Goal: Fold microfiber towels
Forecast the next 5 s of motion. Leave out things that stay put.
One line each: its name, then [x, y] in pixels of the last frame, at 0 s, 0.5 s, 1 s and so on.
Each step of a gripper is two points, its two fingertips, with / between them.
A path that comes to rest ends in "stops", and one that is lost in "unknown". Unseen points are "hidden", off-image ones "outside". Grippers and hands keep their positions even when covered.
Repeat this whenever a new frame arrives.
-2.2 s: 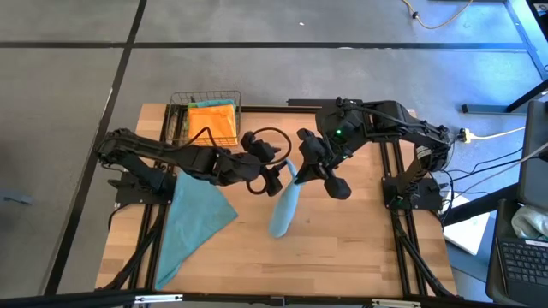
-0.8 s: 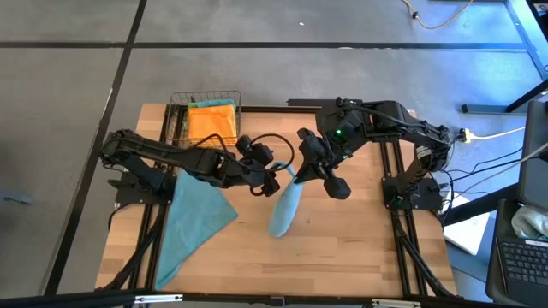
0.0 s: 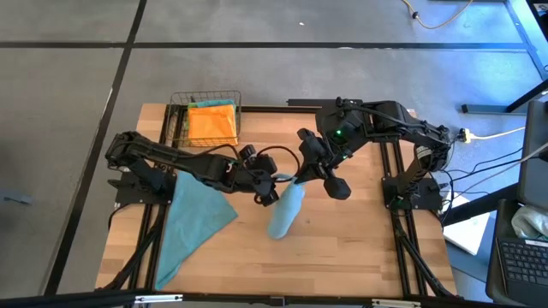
light blue microfiber towel: [287, 207] [287, 204] [287, 193] [280, 173] [267, 157] [276, 199] [272, 181] [268, 164] [276, 203] stops
robot's left gripper: [273, 165]/[278, 176] [271, 172]/[271, 173] [256, 176]/[256, 176] [240, 141]/[240, 141] [243, 173]/[243, 173] [239, 204]/[239, 204] [230, 141]/[230, 141] [236, 189]/[236, 189] [244, 221]/[244, 221] [243, 215]/[243, 215] [244, 200]/[244, 200]
robot's right gripper: [295, 184]/[295, 183] [299, 185]/[299, 184] [305, 173]/[305, 172] [305, 122]/[305, 122] [303, 175]/[303, 174] [309, 201]/[309, 201] [310, 119]/[310, 118] [305, 177]/[305, 177] [320, 219]/[319, 218] [315, 213]/[314, 212] [303, 191]/[303, 190]

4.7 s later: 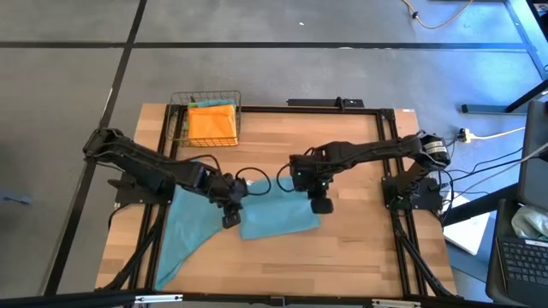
light blue microfiber towel: [277, 210] [277, 204] [277, 201] [277, 200] [277, 198] [278, 197] stops
robot's left gripper: [242, 209]/[242, 209] [245, 193]/[245, 193] [247, 181]/[247, 181] [246, 188]/[246, 188] [247, 187]/[247, 187] [247, 181]/[247, 181] [246, 178]/[246, 178] [246, 176]/[246, 176] [246, 177]/[246, 180] [243, 169]/[245, 176] [240, 184]/[241, 188]
robot's right gripper: [310, 201]/[310, 200] [302, 186]/[302, 185] [300, 177]/[300, 176] [302, 177]/[302, 176] [303, 172]/[303, 171] [303, 168]/[303, 167] [304, 168]/[304, 167] [304, 165]/[304, 163] [305, 164]/[306, 160] [307, 154]/[309, 148] [303, 189]/[303, 185]

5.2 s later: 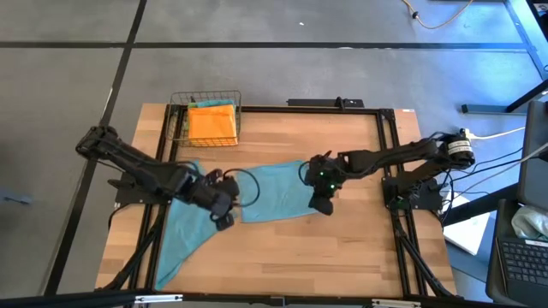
robot's left gripper: [237, 200]/[238, 203] [241, 201]/[241, 201] [243, 206]/[243, 207] [236, 199]/[237, 201] [227, 200]/[227, 200] [213, 220]/[213, 220] [209, 222]/[209, 222] [210, 220]/[210, 220] [209, 219]/[209, 219] [212, 211]/[212, 211] [226, 217]/[225, 224]
robot's right gripper: [309, 207]/[309, 205] [293, 197]/[293, 197] [293, 210]/[293, 209] [277, 208]/[277, 200] [249, 221]/[248, 212] [247, 224]/[248, 213] [245, 227]/[247, 215] [246, 223]/[248, 215] [248, 220]/[248, 219] [263, 211]/[263, 211] [262, 206]/[262, 206]

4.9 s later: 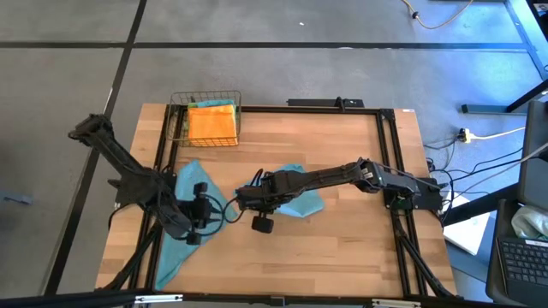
light blue microfiber towel: [282, 192] [282, 192] [282, 194] [284, 195] [287, 198] [275, 225] [277, 222] [270, 202] [267, 192] stops
robot's left gripper: [221, 214]/[221, 220] [236, 209]/[235, 221] [248, 205]/[247, 217] [252, 201]/[252, 211] [251, 205]/[251, 205] [244, 212]/[244, 212] [248, 196]/[248, 196] [249, 171]/[249, 171] [254, 160]/[254, 160] stops
robot's right gripper: [262, 207]/[262, 206] [261, 208]/[261, 208] [261, 208]/[261, 207] [266, 203]/[267, 202] [274, 202]/[275, 202] [276, 220]/[276, 220] [281, 192]/[281, 191] [288, 173]/[289, 172] [285, 161]/[285, 159] [280, 186]/[279, 170] [277, 181]/[280, 168]

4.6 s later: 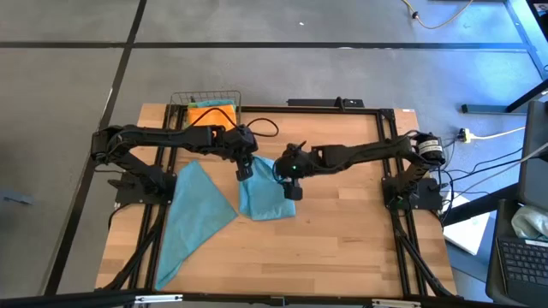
light blue microfiber towel: [266, 190] [266, 190] [267, 189] [270, 183] [271, 187] [275, 194] [276, 199] [275, 202] [277, 202] [275, 203] [273, 206]
robot's left gripper: [254, 159]/[254, 159] [254, 161]/[254, 161] [254, 160]/[254, 160] [253, 155]/[253, 155] [257, 174]/[257, 174] [261, 202]/[261, 202] [258, 215]/[258, 215] [247, 215]/[249, 221] [242, 198]/[247, 204] [240, 175]/[245, 180] [236, 170]/[241, 175]
robot's right gripper: [278, 183]/[279, 167] [278, 179]/[281, 167] [278, 164]/[278, 164] [285, 149]/[285, 149] [292, 164]/[292, 164] [295, 190]/[295, 189] [299, 204]/[299, 201] [302, 205]/[302, 199] [296, 187]/[298, 180] [290, 183]/[298, 176] [285, 192]/[292, 185]

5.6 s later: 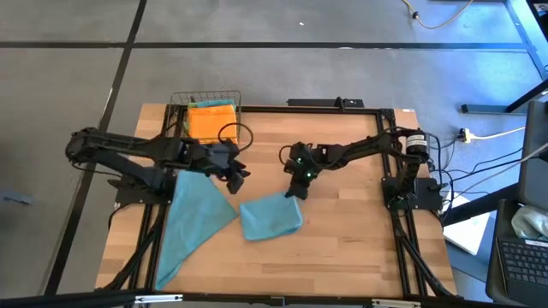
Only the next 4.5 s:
light blue microfiber towel: [271, 216] [265, 206] [258, 199] [261, 194] [267, 190] [270, 192] [275, 182] [249, 151] [229, 118] [226, 111]
robot's left gripper: [246, 168]/[250, 174] [260, 167]/[263, 173] [267, 168]/[268, 175] [263, 175]/[262, 183] [266, 169]/[266, 177] [273, 174]/[274, 182] [274, 171]/[274, 171] [248, 137]/[248, 137] [217, 96]/[217, 96] [204, 100]/[204, 100]
robot's right gripper: [286, 197]/[286, 197] [275, 189]/[275, 189] [266, 182]/[266, 182] [268, 182]/[268, 181] [271, 180]/[271, 180] [275, 180]/[275, 179] [277, 173]/[277, 172] [279, 152]/[279, 147] [282, 156]/[282, 152] [282, 159]/[282, 155]

